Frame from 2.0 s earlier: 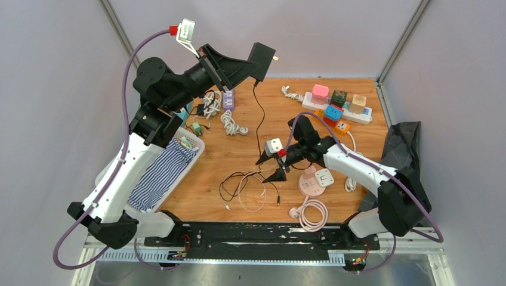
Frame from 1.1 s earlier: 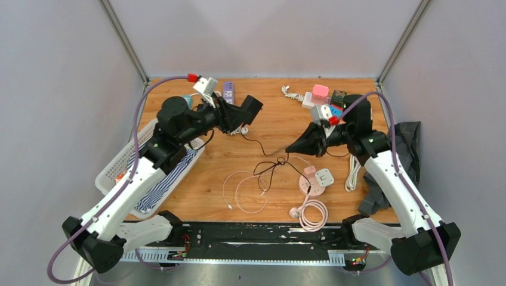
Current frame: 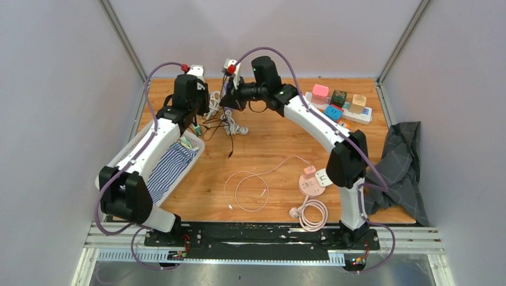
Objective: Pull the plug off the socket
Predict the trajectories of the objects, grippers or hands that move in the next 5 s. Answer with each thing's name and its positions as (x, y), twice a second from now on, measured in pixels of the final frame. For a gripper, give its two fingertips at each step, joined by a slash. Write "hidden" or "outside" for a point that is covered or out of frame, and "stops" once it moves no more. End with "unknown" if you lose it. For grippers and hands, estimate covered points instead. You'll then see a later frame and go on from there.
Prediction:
robot's left gripper: (201, 102)/(207, 102) (191, 110)/(197, 109) (184, 112)/(199, 110) (183, 97)/(199, 95) (202, 97)/(218, 100) (242, 119)/(252, 123) (277, 165)/(287, 187) (266, 161)/(281, 179) (271, 164)/(285, 181) (276, 173)/(288, 191) (275, 175)/(286, 194)
robot's right gripper: (220, 104)/(220, 104) (217, 134)/(217, 133) (216, 137)/(219, 129) (226, 138)/(229, 124) (271, 152)/(272, 133) (309, 171)/(315, 152) (318, 171)/(328, 153) (323, 175)/(333, 159) (324, 177)/(335, 163) (323, 178)/(336, 169) (320, 183)/(330, 175)

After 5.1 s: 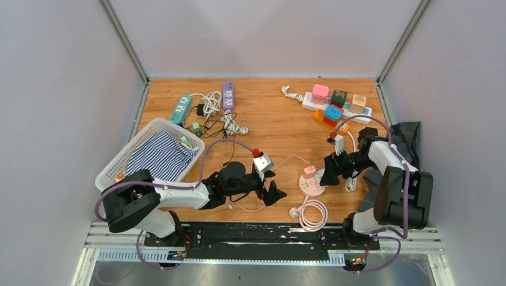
robot's left gripper: (276, 175)/(287, 193) (277, 175)/(288, 193) (278, 176)/(288, 195) (278, 177)/(288, 196) (278, 180)/(288, 197) (289, 180)/(299, 200) (294, 171)/(305, 191) (300, 170)/(308, 184) (302, 169)/(309, 180) (305, 173)/(308, 177) (305, 173)/(308, 177)

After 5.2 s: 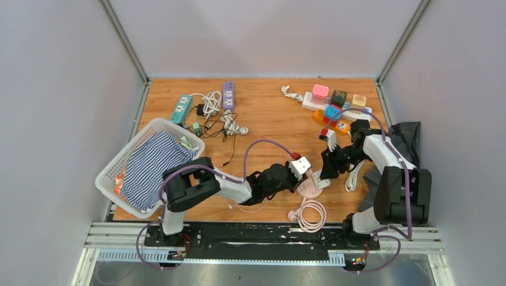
white plug adapter: (321, 179) (320, 182) (318, 185) (318, 185) (318, 185) (318, 185) (317, 185) (312, 179) (309, 174) stops
robot's left gripper: (305, 174)/(308, 177) (305, 175)/(308, 178) (294, 178)/(304, 191) (285, 171)/(296, 188) (289, 173)/(300, 191) (294, 169)/(305, 184) (299, 176)/(302, 181) stops
robot's right gripper: (320, 178)/(323, 173) (316, 178)/(318, 174) stops

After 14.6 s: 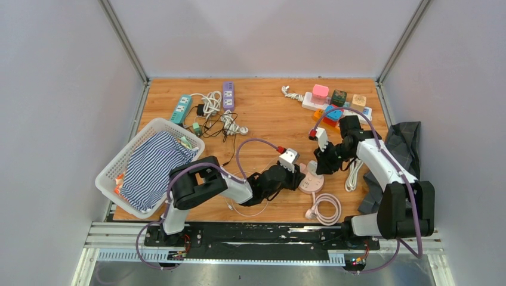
white plug adapter: (313, 167) (313, 167) (313, 166) (314, 165) (313, 165) (312, 164) (310, 162) (317, 163) (316, 169) (314, 177) (311, 184)
robot's left gripper: (301, 173)/(305, 175) (301, 173)/(305, 175) (303, 173)/(307, 175) (303, 173)/(307, 176) (304, 173)/(309, 176) (304, 173)/(309, 176) (306, 173)/(310, 176) (290, 171)/(304, 181) (280, 167)/(293, 186) (297, 175)/(302, 197) (308, 188)/(309, 196)
robot's right gripper: (316, 173)/(318, 170) (316, 174)/(317, 171) (318, 171)/(319, 168) (317, 172)/(318, 169) (317, 171)/(319, 168) (315, 169)/(316, 166) (313, 165)/(314, 162) (320, 164)/(322, 162) (316, 174)/(317, 171) (313, 185)/(313, 182) (313, 187)/(313, 184)

